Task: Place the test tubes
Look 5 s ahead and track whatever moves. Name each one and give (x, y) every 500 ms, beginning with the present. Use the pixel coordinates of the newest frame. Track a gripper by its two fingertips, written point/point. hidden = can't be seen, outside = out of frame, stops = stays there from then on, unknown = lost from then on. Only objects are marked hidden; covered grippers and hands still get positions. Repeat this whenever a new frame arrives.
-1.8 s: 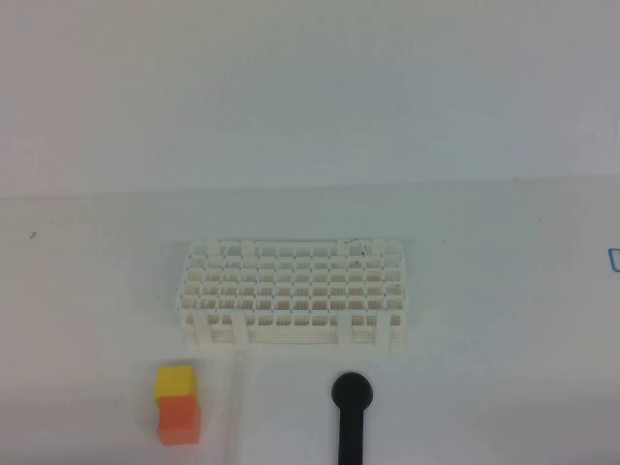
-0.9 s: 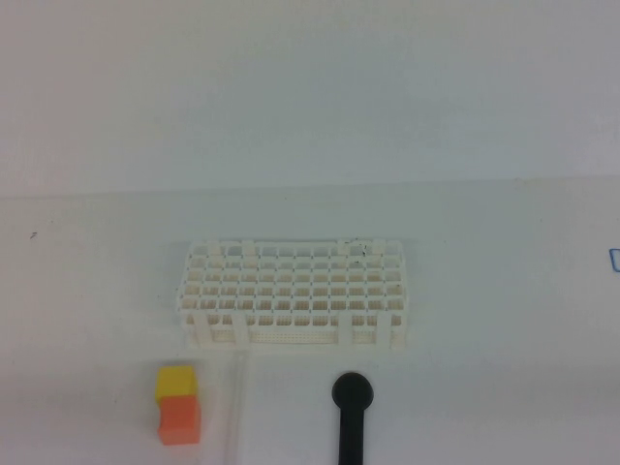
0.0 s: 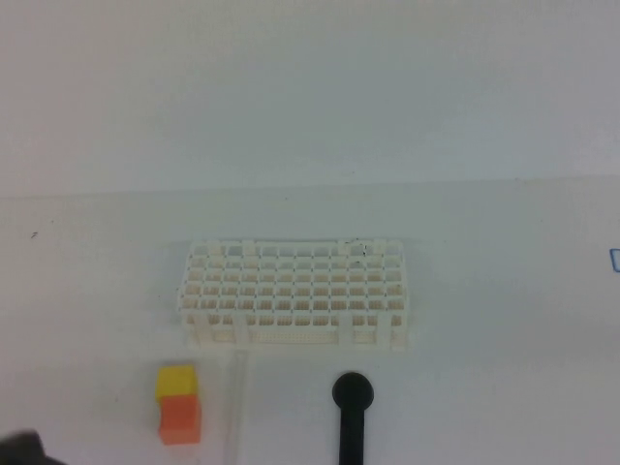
clear glass test tube: (234, 424) (234, 424) (234, 424) (234, 424) (234, 424) (234, 423) (233, 416) (232, 405) (221, 358) (175, 273) (106, 218)
left gripper: (35, 434)/(64, 463) (130, 393)/(152, 413) (158, 423)/(196, 434) (187, 453)/(239, 456) (200, 463)/(244, 463) (211, 463)/(238, 463) (213, 463)/(235, 463) (210, 463)/(233, 463) (199, 407)/(232, 417) (169, 312)/(207, 327) (129, 283)/(156, 285)

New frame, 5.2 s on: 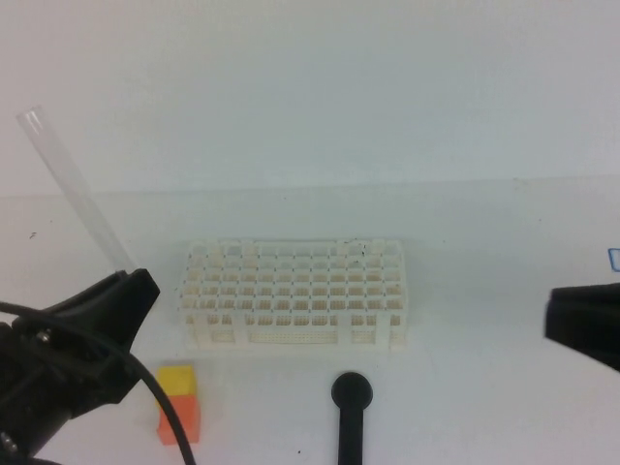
clear glass test tube: (92, 214) (136, 206) (162, 197) (160, 191) (159, 186) (159, 187) (170, 179) (205, 152) (209, 149) (212, 149) (212, 161)
left gripper: (120, 275)/(149, 277) (155, 270)/(181, 276) (171, 262)/(199, 275) (171, 257)/(199, 271) (171, 253)/(199, 266) (172, 253)/(200, 265) (150, 255)/(196, 276) (68, 352)/(81, 362) (26, 402)/(41, 411) (11, 425)/(27, 434) (11, 424)/(26, 433)
right gripper: (547, 320)/(554, 294) (254, 262)/(262, 240) (154, 163)/(201, 114) (125, 150)/(168, 104) (95, 138)/(135, 93) (97, 126)/(120, 99) (108, 118)/(130, 92) (148, 93)/(172, 68) (151, 91)/(175, 66) (153, 90)/(177, 66) (157, 99)/(181, 78)

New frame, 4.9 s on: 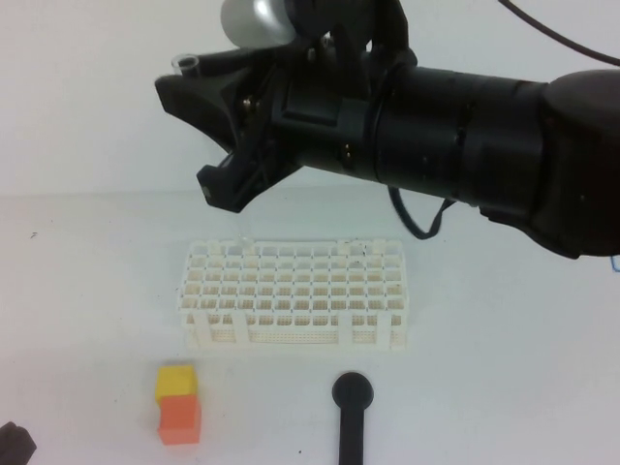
clear glass test tube: (216, 151) (197, 200) (193, 230) (174, 245) (166, 251) (164, 255) (178, 256) (183, 262) (187, 270) (188, 277) (186, 282)
right gripper: (159, 89)/(182, 67) (148, 137)/(175, 122) (156, 170)/(181, 158) (137, 191)/(161, 179) (121, 197)/(144, 184) (116, 201)/(138, 188) (139, 203)/(161, 192) (148, 210)/(170, 200) (155, 221)/(176, 211) (159, 230)/(180, 221) (159, 239)/(179, 229)

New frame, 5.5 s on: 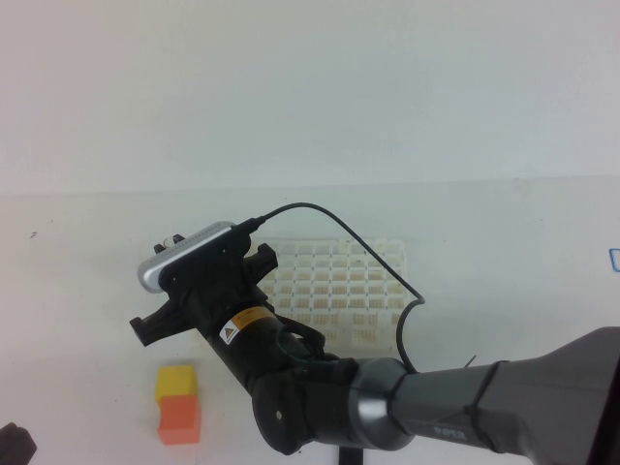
left gripper: (12, 425)/(27, 434) (12, 425)/(27, 434) (12, 427)/(27, 435) (12, 427)/(27, 435) (12, 427)/(27, 435) (12, 427)/(27, 435) (12, 427)/(27, 435) (2, 420)/(9, 429) outside outside outside
right gripper: (159, 247)/(178, 237) (161, 286)/(189, 273) (151, 270)/(181, 256) (113, 91)/(143, 78) (195, 24)/(220, 7) (523, 177)/(541, 152) outside outside outside outside outside

